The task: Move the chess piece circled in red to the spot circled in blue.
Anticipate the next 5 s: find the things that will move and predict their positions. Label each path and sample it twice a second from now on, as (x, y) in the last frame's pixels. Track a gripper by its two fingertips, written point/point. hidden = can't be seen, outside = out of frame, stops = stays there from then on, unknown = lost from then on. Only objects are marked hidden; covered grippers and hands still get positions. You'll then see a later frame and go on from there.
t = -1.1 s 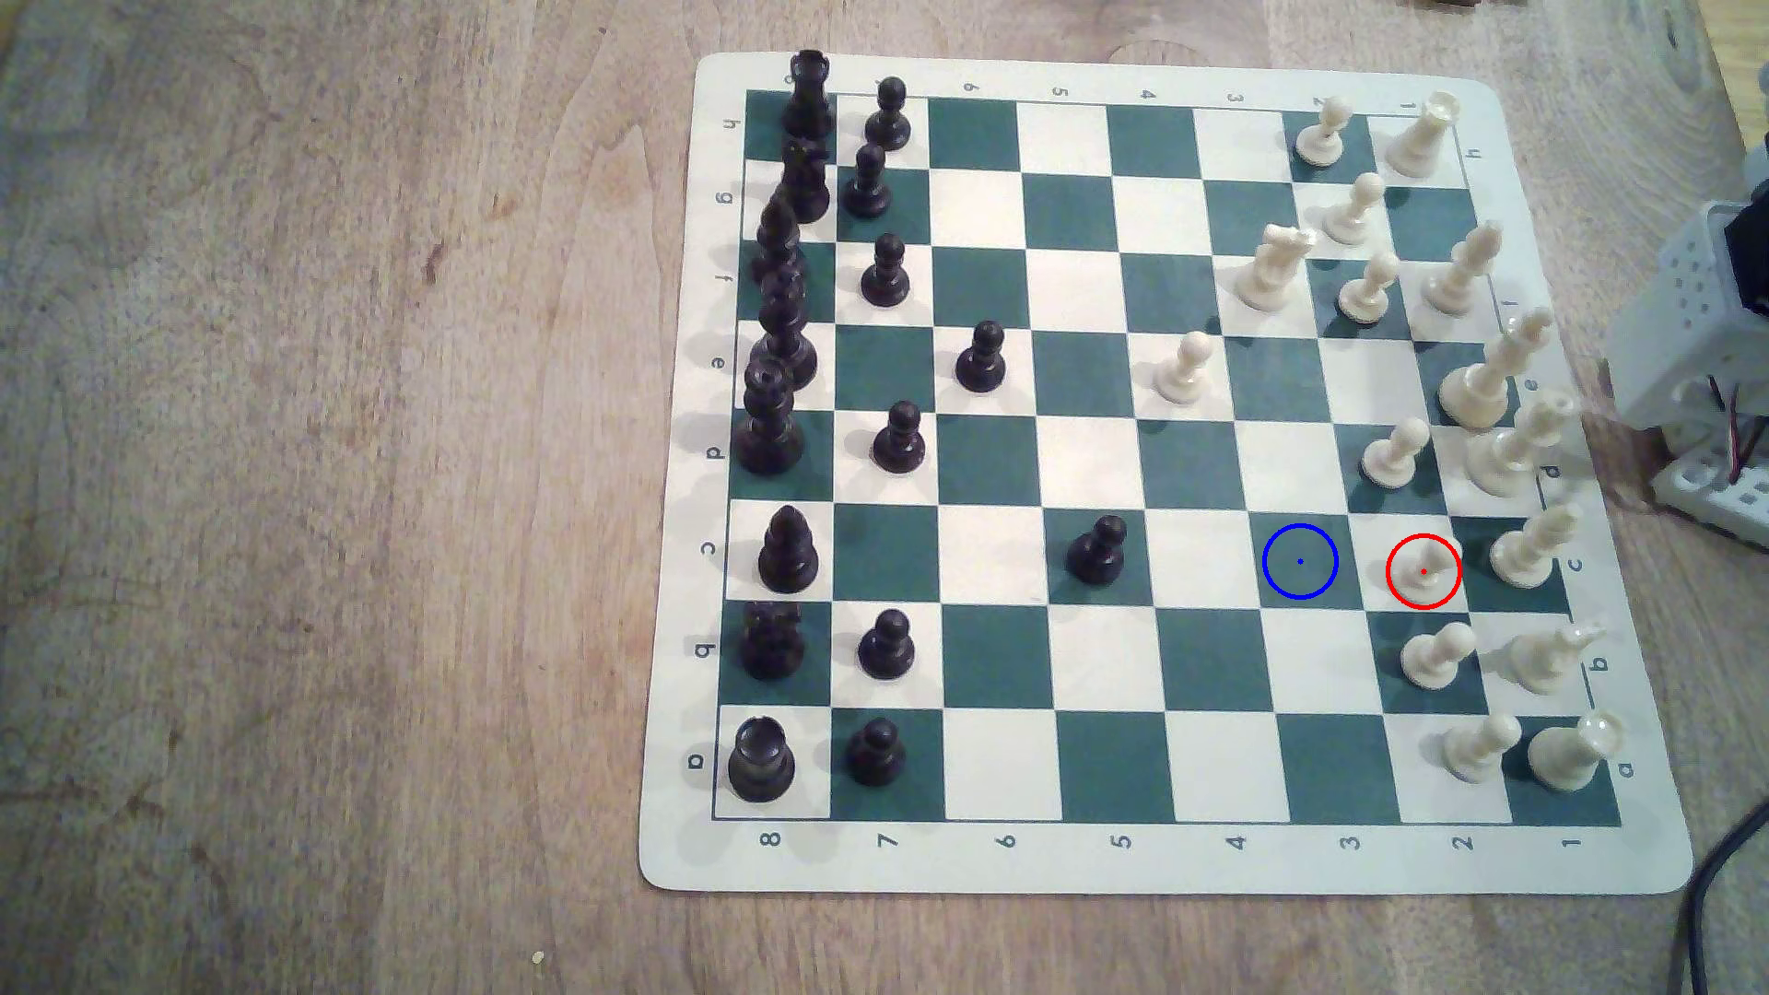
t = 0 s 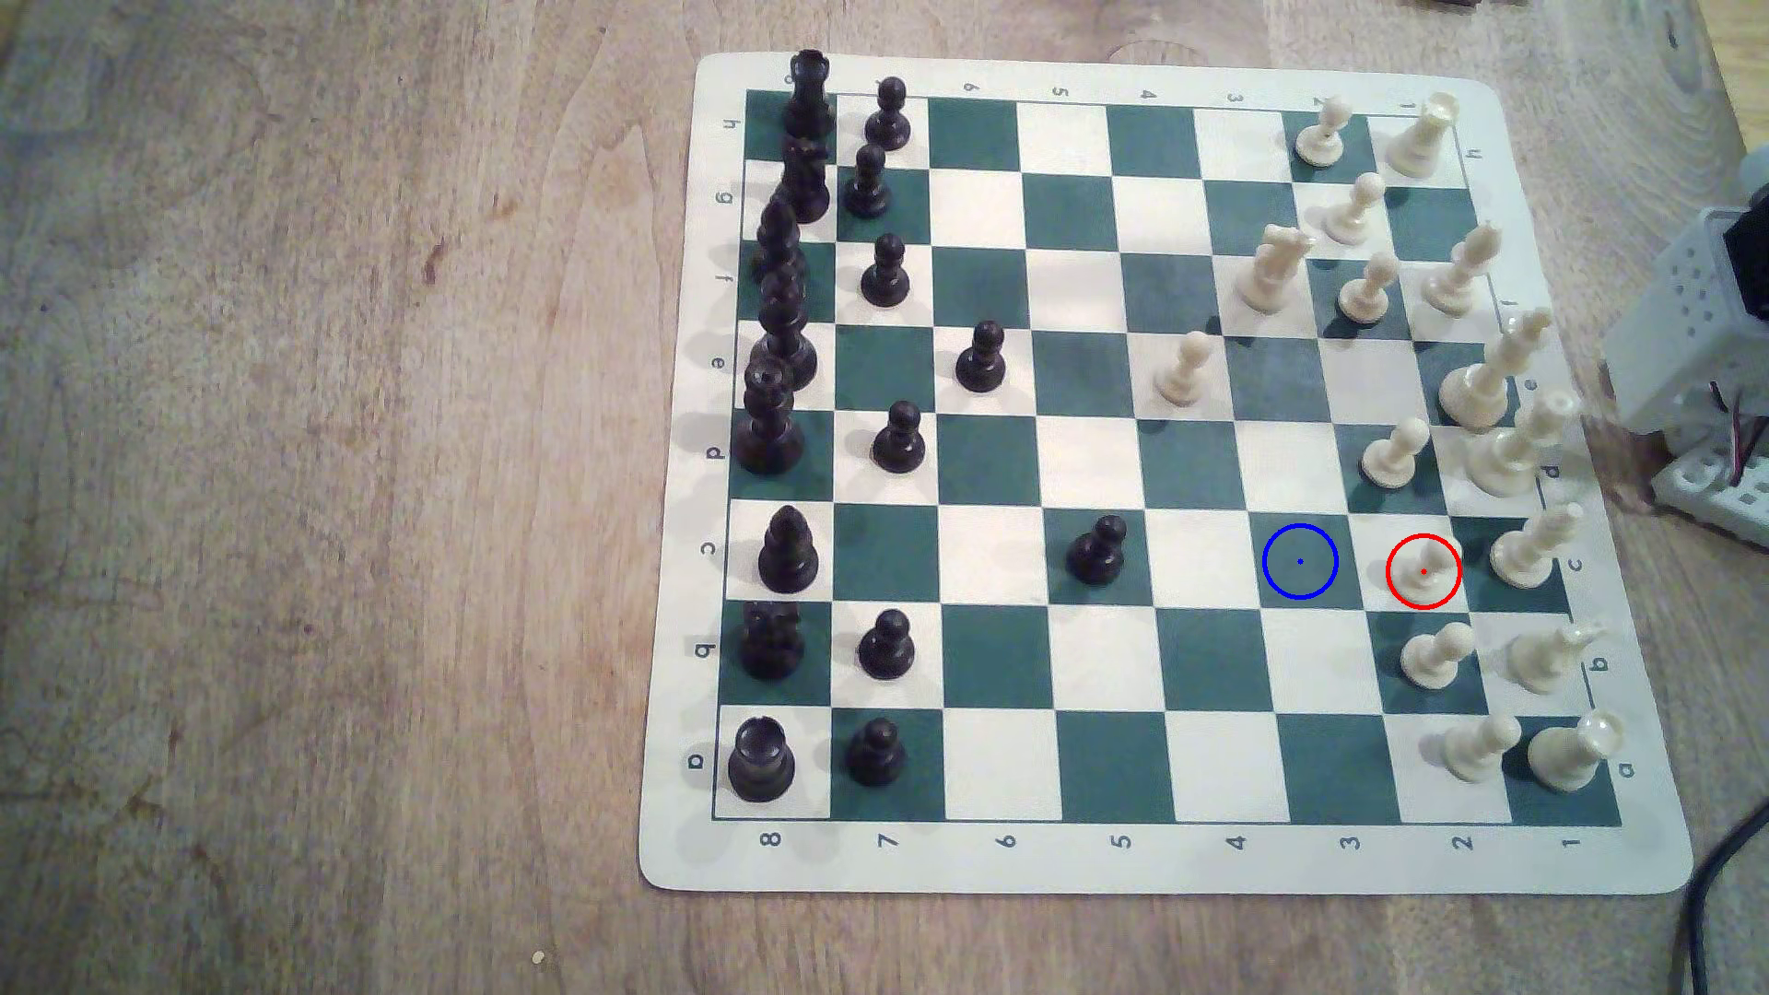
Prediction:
white pawn: (1424, 569) (1424, 569) (1424, 569) (1424, 569) (1424, 569) (1424, 569) (1424, 569) (1424, 569) (1424, 569) (1412, 554) (1393, 529)
gripper: outside outside (1547, 162)/(1547, 161) (1622, 464)/(1619, 459) (1516, 530)/(1512, 506) (1467, 575)/(1461, 537) (1436, 564)/(1431, 527) (1439, 580)/(1433, 542) (1432, 588)/(1427, 550) (1444, 585)/(1441, 570) (1461, 547)/(1458, 532)

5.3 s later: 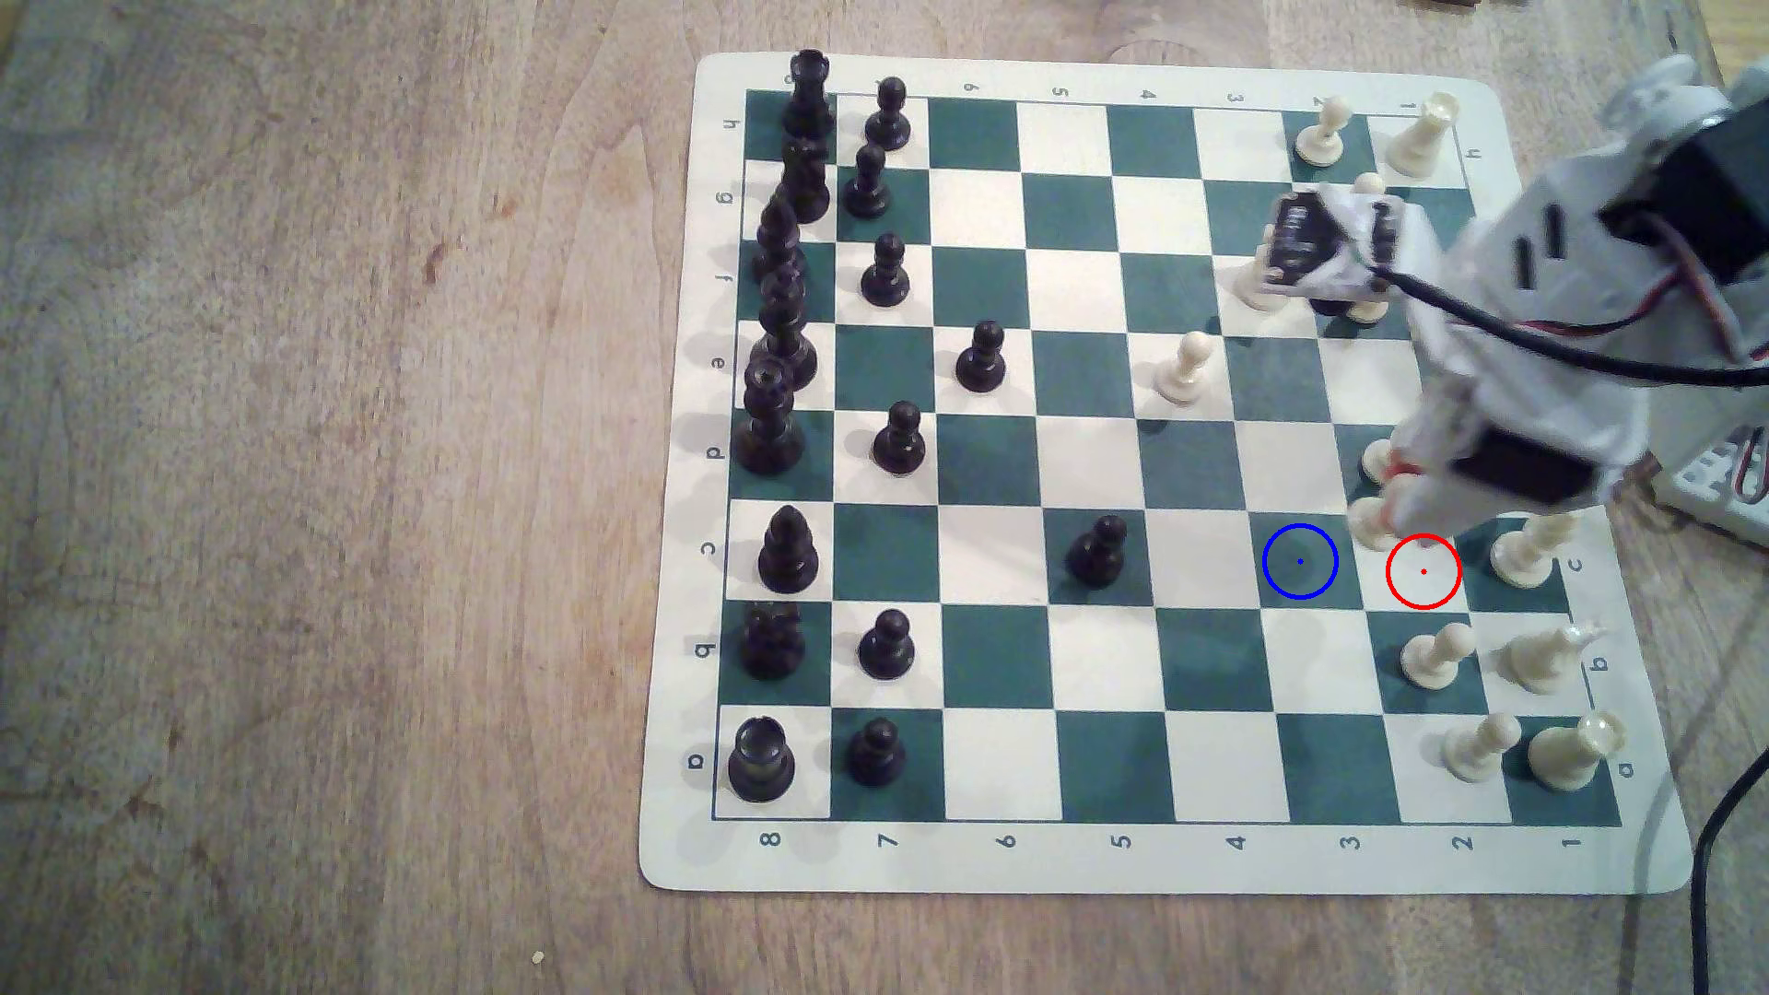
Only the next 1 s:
white pawn: (1382, 514) (1313, 547) (1305, 556)
gripper: (1400, 532)/(1397, 517) (1324, 564)/(1323, 549) (1314, 575)/(1313, 560)

